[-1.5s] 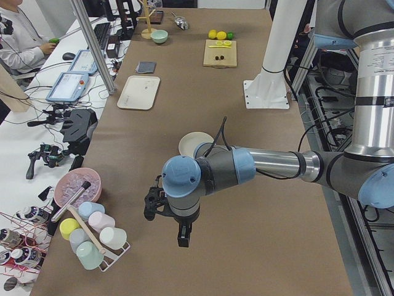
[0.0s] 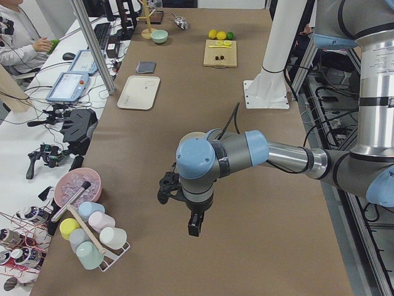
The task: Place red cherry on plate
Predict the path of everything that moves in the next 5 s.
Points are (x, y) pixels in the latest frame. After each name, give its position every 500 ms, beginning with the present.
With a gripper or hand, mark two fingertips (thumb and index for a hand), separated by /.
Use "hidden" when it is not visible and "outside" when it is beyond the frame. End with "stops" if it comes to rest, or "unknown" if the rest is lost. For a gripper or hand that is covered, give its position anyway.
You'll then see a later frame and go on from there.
cream round plate: (198, 147) (198, 147) (198, 147) (198, 147) (198, 147) (198, 147) (198, 147) (198, 146) (198, 146) (199, 145) (196, 134)
human hand on the right: (47, 38)/(53, 43) (50, 43)/(54, 47) (53, 48)/(56, 51) stops
robot's left gripper: (197, 231)/(204, 204) (189, 215)/(197, 192) (170, 171)/(178, 153) (179, 170)/(185, 152) (183, 171)/(188, 152) (182, 174)/(187, 156) (187, 173)/(190, 155) (189, 172)/(192, 155) (193, 169)/(196, 153) (197, 164)/(198, 155) (202, 159)/(202, 158)

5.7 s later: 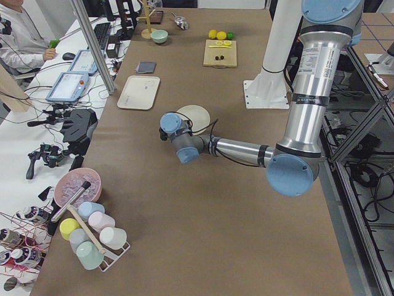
cream round plate: (193, 119) (190, 94) (191, 79) (198, 84) (201, 89) (203, 92) stops
robot's left gripper: (192, 138)/(192, 137) (183, 103)/(183, 102) (191, 91)/(191, 90) (201, 97)/(201, 97) (204, 103)/(204, 102) (202, 107)/(203, 101) (194, 113)/(195, 99) (184, 141)/(186, 124) (191, 176)/(193, 156) (192, 189)/(194, 168) (189, 186)/(191, 165)

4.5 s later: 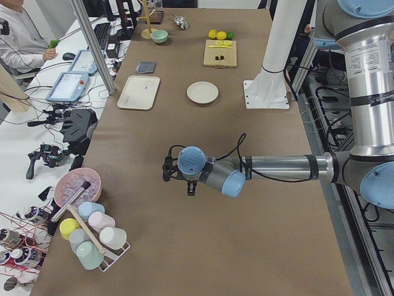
dark red cherry pair: (219, 58) (219, 58) (219, 58) (219, 58) (219, 58) (219, 58) (219, 58) (219, 58) (219, 58) (219, 57) (214, 49)
robot's left gripper: (192, 189)/(194, 168) (189, 186)/(191, 165) (187, 184)/(189, 163) (184, 182)/(186, 161) (184, 183)/(185, 162) (179, 190)/(180, 169) (178, 193)/(180, 172) (177, 194)/(179, 173) (173, 191)/(175, 170) (169, 190)/(172, 169) (167, 188)/(169, 167)
robot's right gripper: outside outside (200, 9)/(197, 4) (202, 23)/(197, 18) (208, 22)/(204, 17) (214, 28)/(211, 21) (219, 43)/(216, 36) (219, 53)/(217, 46) (220, 59)/(217, 52) (220, 59)/(219, 56) (219, 57)/(219, 56)

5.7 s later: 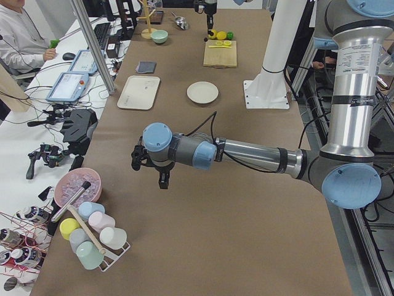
dark red cherry pair: (208, 36) (199, 38) (198, 48) (202, 64) (206, 79) (204, 87) (205, 91) (207, 93) stops
robot's left gripper: (166, 185)/(168, 164) (162, 179)/(165, 159) (157, 174)/(161, 154) (152, 171)/(156, 151) (152, 172)/(156, 152) (151, 172)/(156, 152) (149, 170)/(154, 151) (146, 169)/(151, 149) (144, 169)/(149, 149) (144, 178)/(150, 158) (149, 202)/(154, 181)
robot's right gripper: (208, 35)/(208, 34) (199, 32)/(199, 31) (196, 47)/(195, 46) (205, 63)/(205, 62) (205, 78)/(205, 77) (203, 86)/(203, 86) (203, 89)/(203, 87) (203, 82)/(203, 73) (196, 56)/(196, 48) (185, 34)/(185, 26) (183, 16)/(183, 9)

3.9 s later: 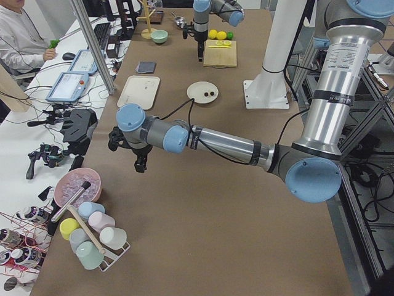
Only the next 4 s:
robot's left gripper: (144, 169)/(149, 149) (144, 175)/(150, 155) (147, 196)/(153, 175) (160, 219)/(165, 197) (169, 230)/(174, 207) (173, 235)/(178, 211) (176, 236)/(182, 212) (190, 245)/(193, 221) (198, 248)/(201, 222)
robot's right gripper: (199, 61)/(199, 52) (186, 38)/(186, 30) (183, 19)/(183, 11) (188, 9)/(187, 3) (199, 3)/outside (202, 4)/(200, 1) (198, 1)/outside stops

